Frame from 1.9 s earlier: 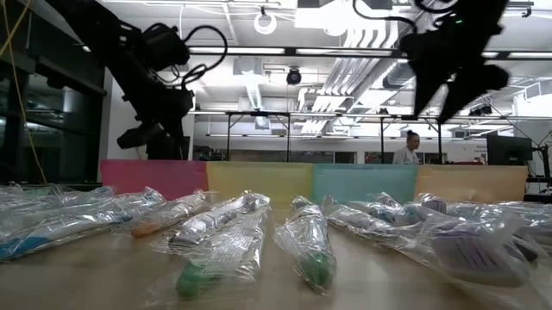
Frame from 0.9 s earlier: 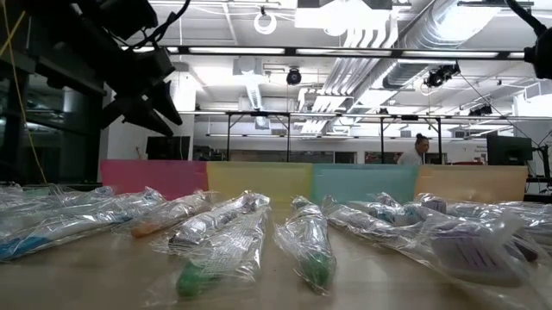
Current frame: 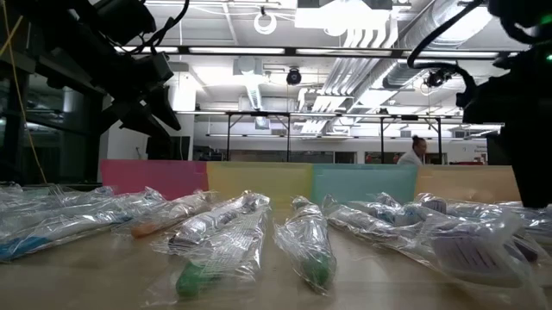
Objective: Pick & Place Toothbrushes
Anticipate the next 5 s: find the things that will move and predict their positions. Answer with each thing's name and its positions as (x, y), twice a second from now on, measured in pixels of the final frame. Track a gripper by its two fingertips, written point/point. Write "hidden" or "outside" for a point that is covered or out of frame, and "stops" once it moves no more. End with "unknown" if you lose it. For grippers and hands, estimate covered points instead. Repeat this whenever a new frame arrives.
wrapped pale pink toothbrush: (545, 210) (547, 208) (504, 183) (368, 113) (313, 91) (284, 80) (278, 69) (275, 59) (271, 53) (268, 60) (266, 69)
robot's left gripper: (178, 128)/(170, 138) (178, 128)/(170, 138) (187, 122)/(179, 131) (222, 93)/(217, 99) (249, 69)/(248, 69) (257, 71)/(258, 71) (269, 73)/(270, 72) (275, 57)/(276, 54) (275, 56)/(276, 53) (275, 57)/(275, 56) (275, 65)/(275, 65)
robot's right gripper: (532, 212)/outside (536, 220)/(550, 218) (486, 179)/(488, 179) (339, 87)/(340, 87) (291, 51)/(291, 51) (273, 53)/(274, 54) (270, 39)/(270, 39) (268, 24)/(268, 24) (263, 21)/(264, 22) (262, 26)/(263, 27) (261, 21)/(267, 34)

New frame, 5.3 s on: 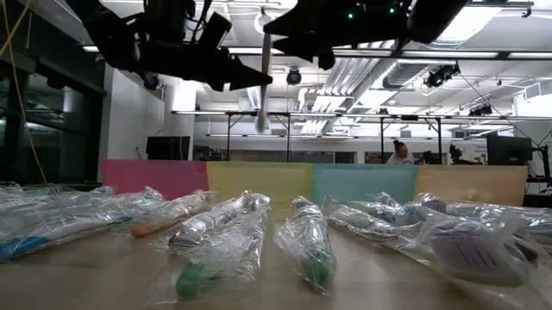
wrapped pale pink toothbrush: (264, 81) (253, 99) (250, 106) (252, 107) (252, 106) (251, 131) (259, 146) hidden hidden hidden hidden
robot's left gripper: (270, 82)/(271, 82) (257, 102)/(257, 103) (255, 111)/(255, 113) (256, 114)/(255, 115) (257, 113)/(256, 113) (253, 139)/(252, 140) (259, 152)/(258, 153) (259, 153)/(251, 160) (261, 149)/(249, 159) (253, 128)/(249, 132) (232, 126)/(232, 126)
robot's right gripper: (266, 31)/(274, 46) (280, 64)/(292, 72) (281, 70)/(294, 79) (280, 67)/(292, 77) (280, 68)/(292, 79) (279, 67)/(291, 78) (279, 67)/(291, 78) (279, 66)/(291, 77) (284, 60)/(296, 71) (293, 49)/(304, 58) (299, 59)/(309, 68)

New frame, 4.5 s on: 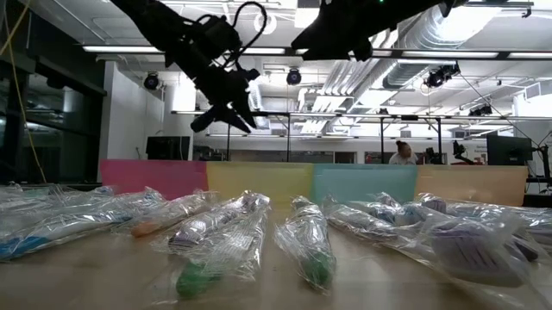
wrapped green and white toothbrush: (535, 215) (535, 215) (535, 215) (535, 215) (535, 215) (535, 215) (535, 215) (535, 215) (536, 215) (530, 195) (475, 125)
robot's left gripper: (253, 128)/(249, 132) (232, 126)/(232, 126) (215, 117)/(215, 117) (188, 96)/(188, 96) (157, 81)/(157, 81) (134, 64)/(134, 64) (133, 64)/(133, 64) (131, 68)/(131, 68) (131, 68)/(131, 68) (149, 75)/(149, 75) (153, 76)/(153, 76)
robot's right gripper: (293, 49)/(304, 58) (299, 59)/(309, 68) (305, 65)/(315, 73) (320, 65)/(331, 80) (356, 73)/(372, 95) (434, 109)/(459, 133) (496, 175)/(526, 185) (540, 223)/outside outside (531, 185)/(531, 185) (489, 121)/(489, 121)

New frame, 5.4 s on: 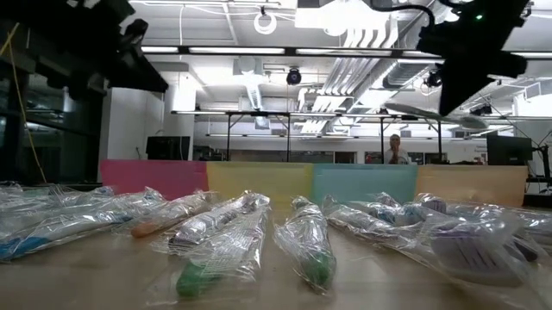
wrapped green and white toothbrush: (436, 115) (439, 125) (436, 139) (434, 161) hidden hidden hidden hidden hidden hidden hidden
robot's left gripper: (169, 85)/(168, 87) (195, 106)/(191, 113) (197, 110)/(193, 116) (197, 111)/(193, 117) (196, 113)/(191, 118) (196, 112)/(191, 118) (195, 113)/(191, 118) stops
robot's right gripper: (443, 114)/(443, 114) (447, 121)/(447, 121) (447, 136)/(447, 136) (443, 159)/(443, 159) (437, 162)/(442, 161) (426, 152)/(443, 151) (433, 128)/(449, 133) (454, 102)/(472, 118) (489, 169)/(517, 185) (482, 193)/(510, 205) (490, 223)/(509, 229)

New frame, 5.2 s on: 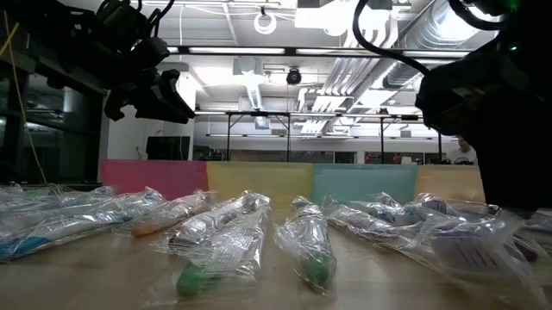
wrapped blue and white toothbrush: (507, 218) (486, 164) (397, 137) (383, 146) (370, 156) (359, 164) hidden hidden hidden hidden hidden
robot's left gripper: (193, 116)/(187, 120) (193, 115)/(187, 120) (193, 116)/(187, 120) (193, 116)/(187, 121) (194, 115)/(188, 119) (191, 119)/(185, 123) (191, 119)/(185, 123) (190, 119)/(184, 124) (188, 123)/(181, 127) stops
robot's right gripper: (504, 226)/(513, 229) (482, 161)/(483, 161) (394, 136)/(394, 136) (367, 134)/(368, 134) (359, 151)/(359, 151) (358, 161)/(365, 162) (372, 147)/(385, 150) (417, 134)/(435, 137) (450, 134)/(479, 146) (452, 149)/(491, 157) (480, 162)/(514, 162)

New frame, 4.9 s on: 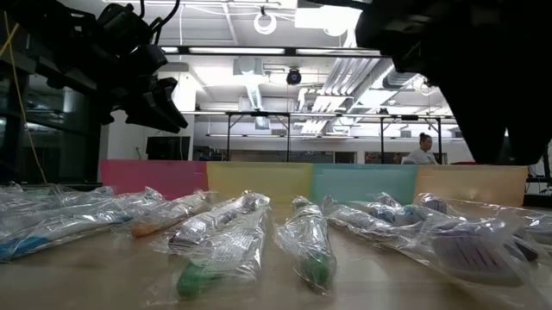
wrapped black and white toothbrush: (493, 226) (493, 226) (500, 228) (511, 231) (482, 187) (423, 125) (358, 121) (303, 102) (267, 96) (255, 91) (250, 85)
robot's left gripper: (185, 125)/(178, 129) (185, 126)/(178, 130) (183, 128)/(176, 132) (182, 128)/(175, 132) (182, 128)/(174, 133) (192, 116)/(184, 121) (211, 108)/(206, 112) (237, 92)/(235, 94) (252, 72)/(250, 72) (252, 71)/(251, 69) (253, 70)/(252, 69)
robot's right gripper: (487, 160)/(523, 160) (493, 205)/(525, 202) (517, 232)/outside outside (540, 175)/(544, 175) (414, 131)/(415, 131) (355, 122)/(356, 122) (301, 104)/(301, 104) (265, 102)/(265, 103) (252, 96)/(253, 96) (248, 89)/(249, 90)

